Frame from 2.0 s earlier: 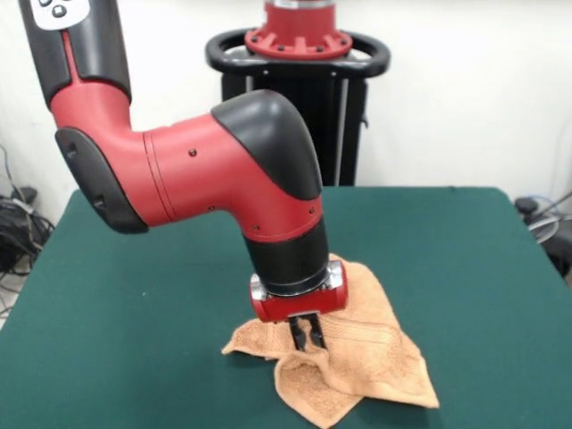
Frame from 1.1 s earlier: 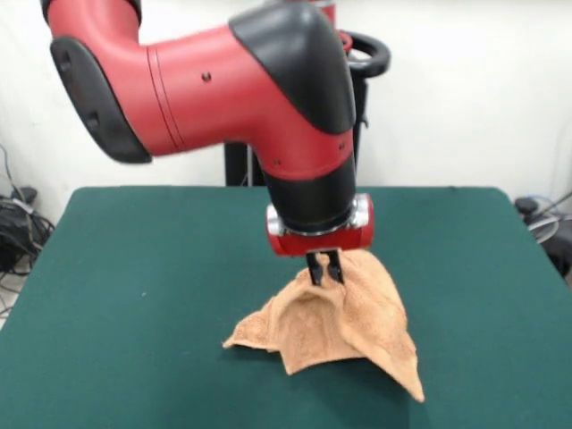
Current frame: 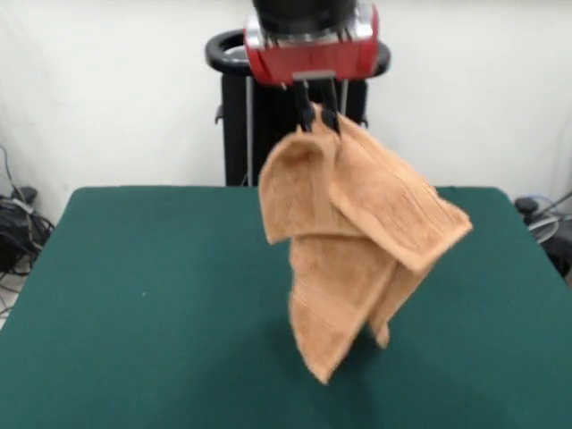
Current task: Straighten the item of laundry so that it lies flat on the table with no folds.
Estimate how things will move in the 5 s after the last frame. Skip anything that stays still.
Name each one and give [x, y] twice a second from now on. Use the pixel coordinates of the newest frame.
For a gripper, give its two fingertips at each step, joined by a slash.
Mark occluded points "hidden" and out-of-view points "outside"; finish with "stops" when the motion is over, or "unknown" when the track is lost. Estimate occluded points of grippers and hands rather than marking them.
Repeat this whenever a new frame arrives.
orange towel: [348, 229] [266, 185] [242, 184] [191, 202] [163, 214] [181, 223] [295, 245] [359, 270] [356, 285] [356, 293] [360, 293]
gripper: [324, 128]/[324, 129] [263, 90]/[262, 90] [233, 98]/[233, 98] [165, 116]/[164, 116] [119, 141]/[119, 141] [185, 143]/[185, 143] [321, 165]/[321, 165] [428, 208]/[427, 208] [421, 243]/[421, 243] [396, 271]/[396, 271] [420, 286]/[419, 286]

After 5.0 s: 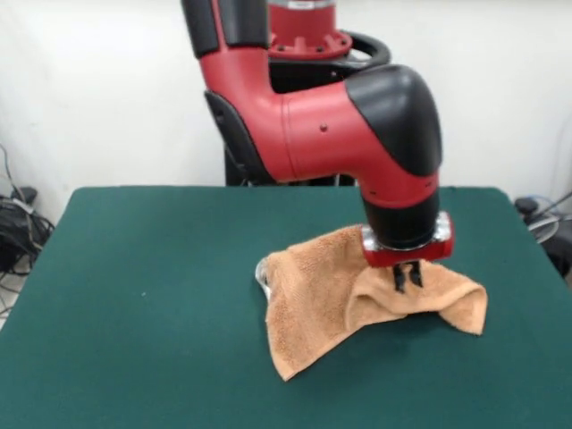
orange towel: [360, 293] [379, 291] [422, 293] [438, 295] [435, 296] stops
gripper: [416, 287]/[416, 287] [467, 282]/[467, 282] [545, 275]/[545, 275] [553, 306]/[516, 305] [528, 324]/[489, 322] [479, 289]/[441, 285] [447, 229]/[406, 225] [370, 269]/[329, 262] [335, 317]/[295, 309] [339, 319]/[302, 311] [344, 315]/[307, 308]

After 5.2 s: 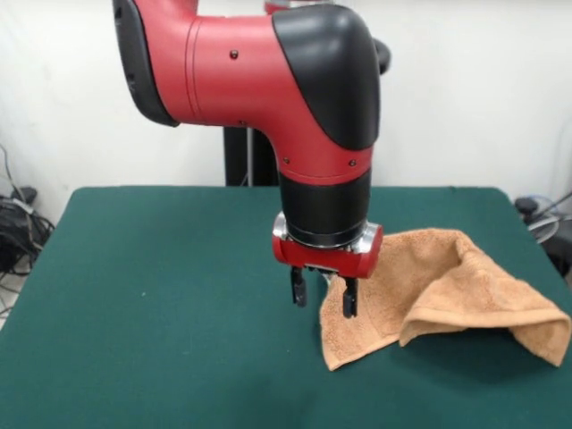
gripper: [347, 312]/[311, 305] [354, 319]/[319, 313] [359, 350]/[324, 344] [362, 365]/[328, 359] [362, 366]/[329, 359] [342, 365]/[337, 364] [338, 364]/[338, 364] [336, 363]/[336, 363] [323, 361]/[323, 361] stops

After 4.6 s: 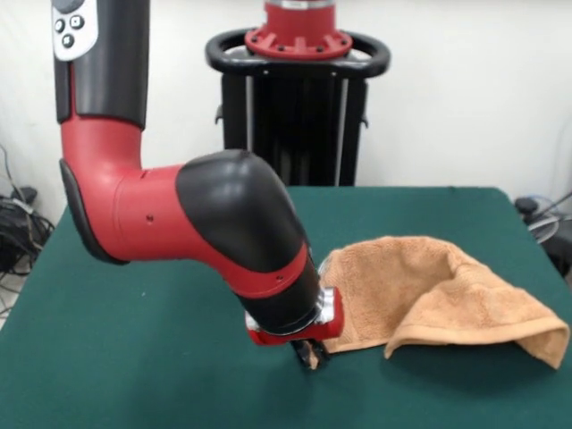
orange towel: [427, 299] [424, 302] [399, 312] [366, 321] [332, 329] [315, 334] [300, 338] [280, 343] [254, 349] [234, 356] [222, 359]
gripper: [323, 358]/[323, 358] [318, 359]/[318, 359] [292, 363]/[291, 364] [246, 375]/[245, 375] [211, 388]/[210, 389] [194, 398]/[193, 398] [177, 396]/[177, 396] [155, 391]/[155, 392] [112, 381]/[112, 381] [66, 374]/[65, 374] [78, 375]/[36, 388]

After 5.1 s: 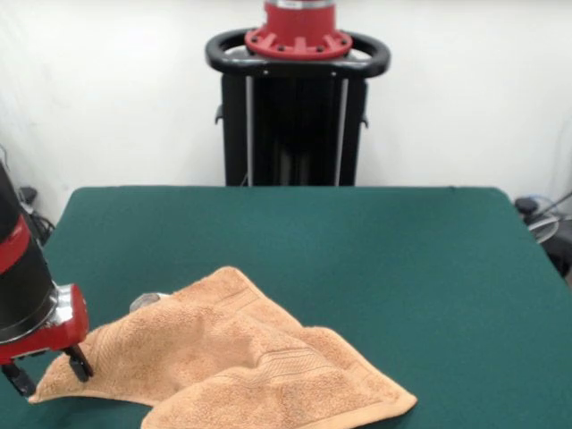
gripper: [84, 376]/[42, 390] [114, 375]/[74, 389] [145, 303]/[105, 318] [199, 186]/[157, 198] [251, 174]/[209, 180] [276, 194]/[238, 196] [294, 203]/[259, 204] [303, 221]/[269, 221] [322, 221]/[291, 211] [364, 218]/[348, 197] [323, 251]/[308, 228]

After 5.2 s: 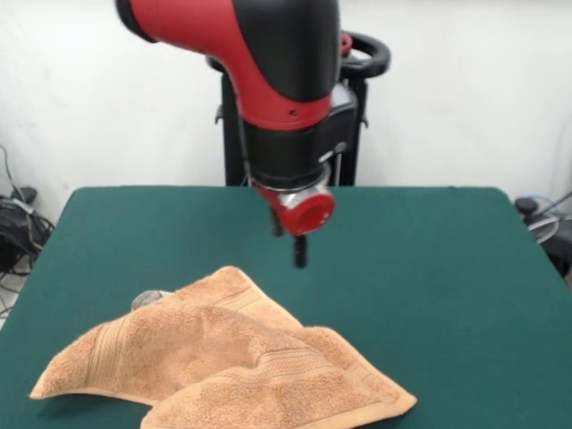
gripper: [296, 260]/[279, 238] [222, 271]/[199, 250] [189, 285]/[165, 263] [206, 300]/[181, 280] [237, 298]/[212, 280] [246, 300]/[223, 284] [265, 302]/[243, 288] [291, 280]/[268, 267] [273, 252]/[252, 241] [262, 269]/[239, 259] [267, 278]/[245, 269]

